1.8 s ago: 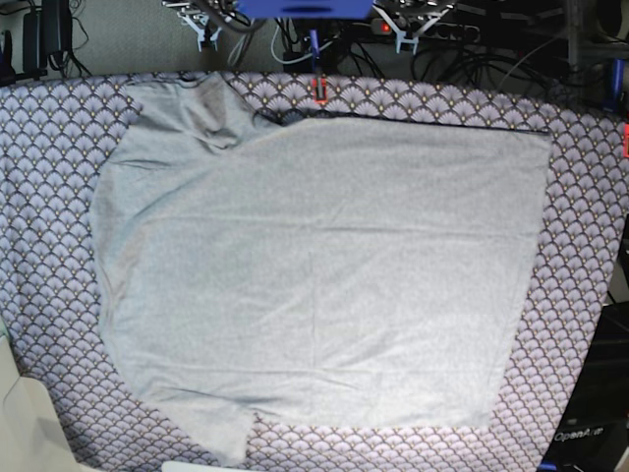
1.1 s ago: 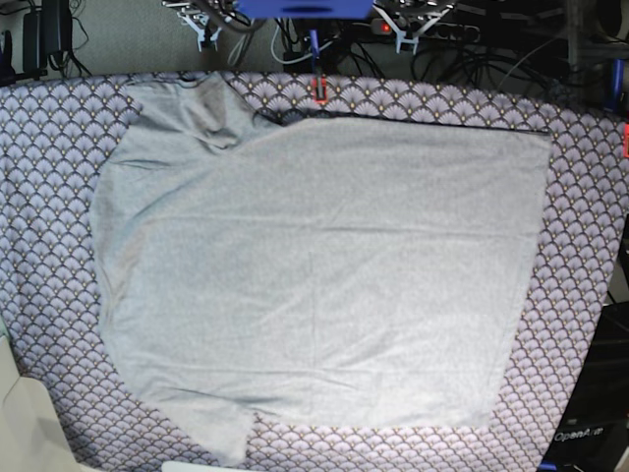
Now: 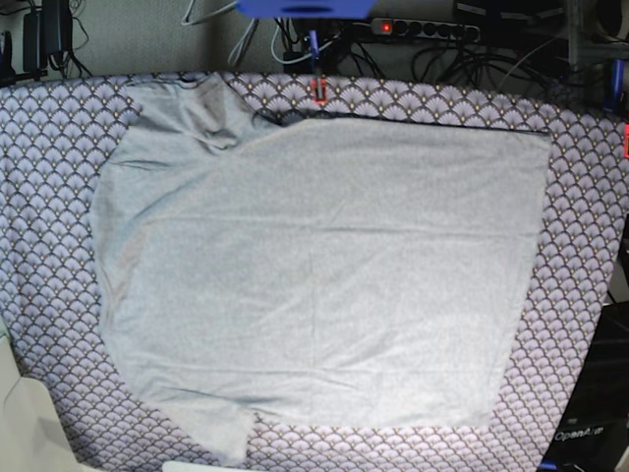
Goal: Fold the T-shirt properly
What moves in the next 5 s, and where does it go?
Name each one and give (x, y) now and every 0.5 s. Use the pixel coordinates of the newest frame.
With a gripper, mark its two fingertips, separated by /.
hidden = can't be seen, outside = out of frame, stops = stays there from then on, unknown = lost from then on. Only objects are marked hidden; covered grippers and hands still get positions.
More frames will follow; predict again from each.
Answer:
robot's left gripper: outside outside outside (521, 52)/(520, 52) (581, 146)/(577, 147) (569, 151)/(565, 151) (554, 138)/(534, 138) (572, 138)/(533, 140) (557, 131)/(519, 136) (554, 151)/(521, 155) (545, 150)/(526, 153)
robot's right gripper: outside outside outside (153, 59)/(151, 60) (174, 118)/(168, 120) (170, 142)/(155, 145) (171, 142)/(147, 148) stops

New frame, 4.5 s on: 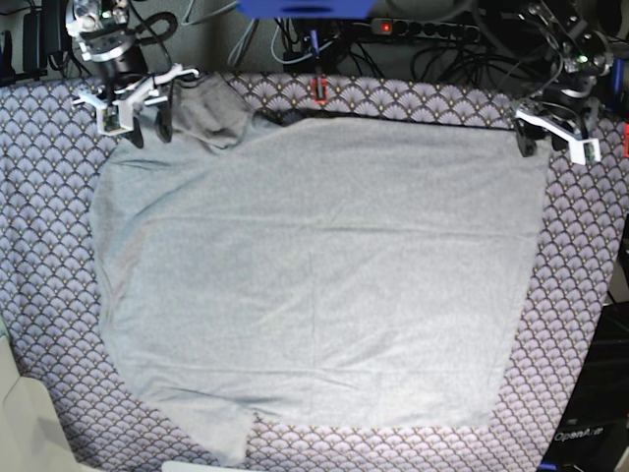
grey T-shirt: (313, 267) (313, 267) (313, 267) (313, 267) (313, 267) (313, 267) (313, 267) (313, 267) (313, 268) (311, 275) (307, 290)
robot's left gripper: (554, 151)/(521, 155) (545, 150)/(526, 153) (545, 146)/(527, 149) (558, 139)/(540, 142) (553, 146)/(535, 150) (543, 147)/(541, 147) (544, 146)/(542, 146) (544, 146)/(542, 146) (544, 146)/(542, 146) (552, 162)/(550, 162) (557, 203)/(555, 204)
robot's right gripper: (172, 137)/(148, 142) (172, 138)/(148, 143) (172, 138)/(148, 143) (172, 140)/(148, 146) (172, 140)/(148, 145) (168, 144)/(144, 149) (142, 157)/(120, 159) (148, 141)/(121, 142) (155, 152)/(149, 152) (141, 155)/(139, 156) (128, 197)/(126, 198)

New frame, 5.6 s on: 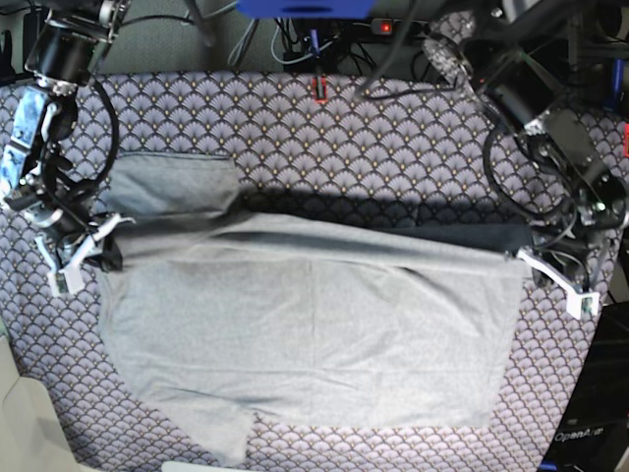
grey T-shirt: (303, 309) (303, 318) (304, 325) (304, 327) (304, 334) stops
robot's left gripper: (538, 274)/(536, 274) (561, 324)/(559, 325) (526, 325)/(524, 326) (529, 338)/(527, 338) (535, 325)/(533, 325) (528, 332)/(526, 332) (531, 355)/(529, 355) (522, 365)/(520, 365) (523, 364)/(521, 364) (527, 382)/(525, 382) (531, 376)/(529, 376)
robot's right gripper: (115, 259)/(114, 259) (137, 283)/(135, 283) (137, 309)/(135, 310) (147, 320)/(146, 320) (135, 341)/(133, 341) (161, 338)/(160, 338) (162, 352)/(160, 352) (161, 349)/(159, 350) (158, 358)/(156, 358) (157, 359)/(155, 360) (163, 348)/(160, 349)

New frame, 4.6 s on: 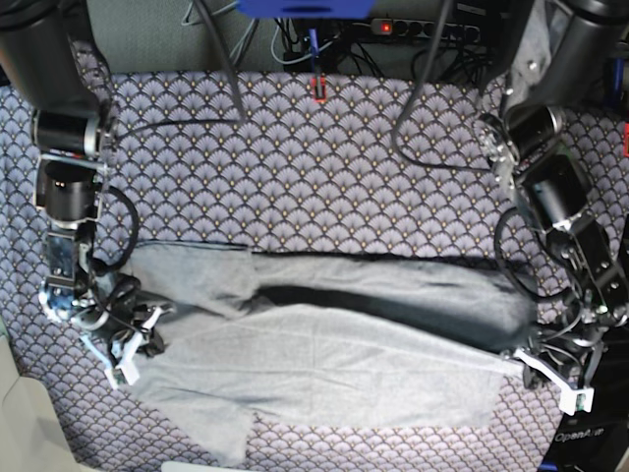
robot's left gripper: (528, 385)/(526, 385) (528, 372)/(526, 372) (535, 358)/(510, 359) (540, 317)/(514, 318) (525, 282)/(498, 281) (532, 268)/(504, 267) (547, 261)/(520, 261) (549, 257)/(521, 256) (557, 251)/(530, 251) stops
robot's right gripper: (163, 356)/(160, 357) (162, 348)/(160, 349) (172, 342)/(148, 350) (146, 309)/(119, 317) (168, 262)/(139, 270) (158, 250)/(130, 256) (163, 248)/(137, 253) (160, 252)/(142, 256) (156, 260)/(154, 261) (145, 281)/(142, 282) (175, 360)/(173, 361)

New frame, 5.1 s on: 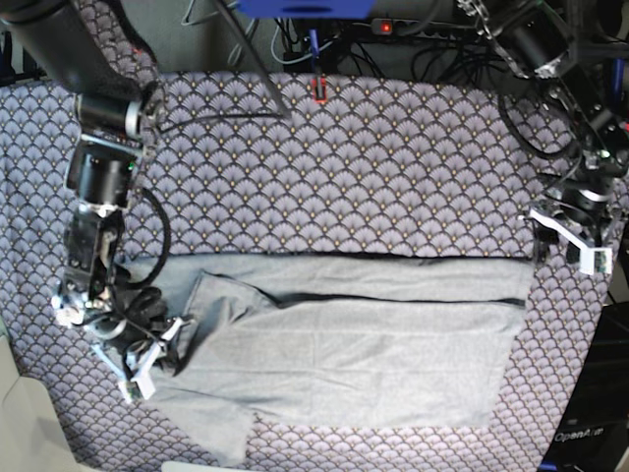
robot's left gripper: (561, 258)/(533, 258) (569, 262)/(540, 261) (598, 244)/(569, 246) (595, 239)/(567, 240) (596, 248)/(567, 249) (509, 306)/(499, 303) (449, 299)/(449, 299) (452, 298)/(452, 298) (451, 355)/(451, 355) (493, 337)/(492, 337) (485, 316)/(485, 316)
robot's right gripper: (178, 361)/(175, 362) (180, 402)/(178, 403) (192, 403)/(189, 403) (183, 361)/(164, 366) (205, 286)/(182, 294) (178, 261)/(165, 266) (147, 211)/(142, 213) (135, 218)/(130, 220) (137, 201)/(132, 203) (145, 206)/(140, 208) (224, 258)/(220, 261)

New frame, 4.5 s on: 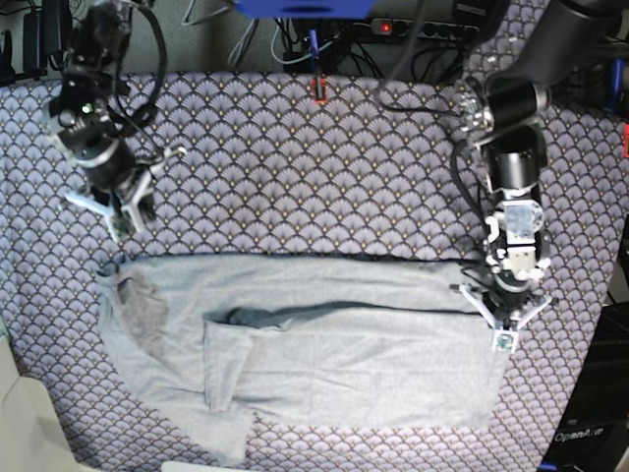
robot's left gripper: (493, 337)/(492, 337) (485, 316)/(485, 316) (488, 310)/(488, 310) (482, 307)/(482, 307) (483, 313)/(482, 313) (480, 305)/(480, 305) (476, 313)/(476, 313) (514, 379)/(514, 379) (512, 321)/(512, 321) (540, 260)/(540, 260) (558, 214)/(558, 214)
robot's right gripper: (145, 206)/(140, 208) (224, 258)/(220, 261) (273, 273)/(269, 275) (301, 282)/(298, 284) (315, 295)/(312, 297) (325, 296)/(322, 298) (328, 317)/(325, 319) (301, 344)/(298, 346) (295, 301)/(291, 303) (302, 296)/(298, 298) (304, 378)/(300, 380)

